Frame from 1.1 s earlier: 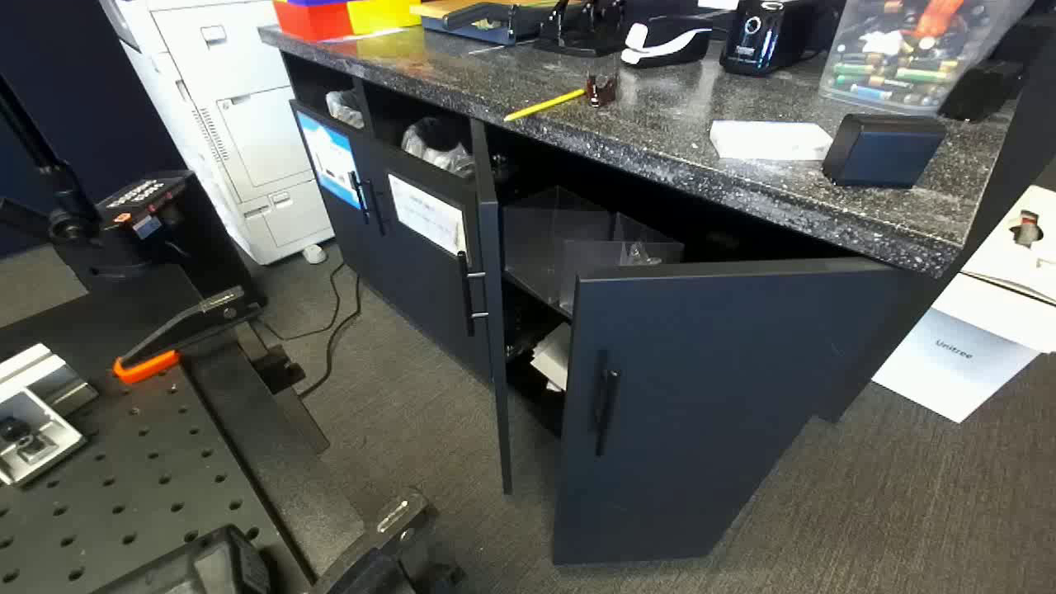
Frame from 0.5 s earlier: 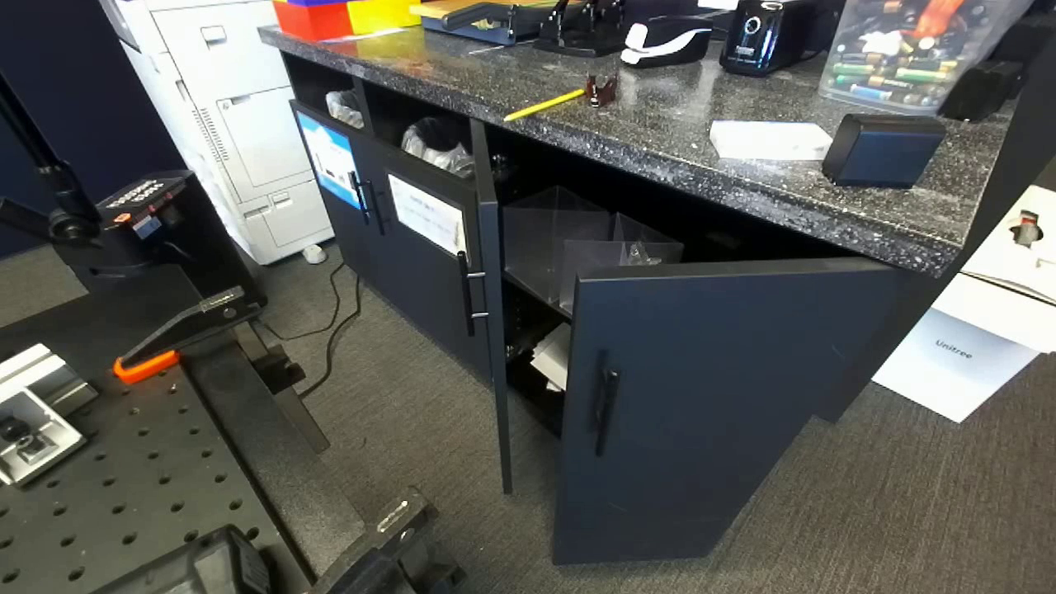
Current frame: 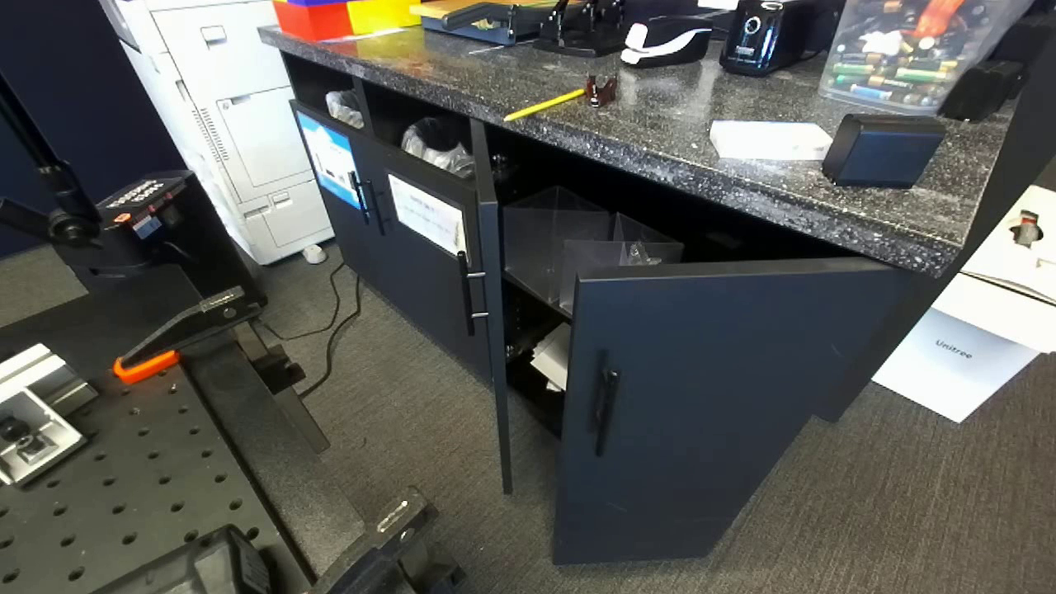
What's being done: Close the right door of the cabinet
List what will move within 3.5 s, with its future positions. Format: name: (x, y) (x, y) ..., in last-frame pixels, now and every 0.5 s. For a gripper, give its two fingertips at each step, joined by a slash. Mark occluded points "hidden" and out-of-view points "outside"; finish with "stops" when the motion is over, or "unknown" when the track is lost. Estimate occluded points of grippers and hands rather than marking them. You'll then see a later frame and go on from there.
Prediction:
dark cabinet door with black handle: (701, 396) (701, 396) (701, 396) (701, 396) (701, 396) (701, 394) (704, 381) (714, 365)
gripper: outside outside (453, 235)/(309, 144) (497, 343)/(409, 297) (601, 372)/(513, 334) (647, 354)/(565, 324) (643, 305)/(569, 282) (648, 265)/(582, 247)

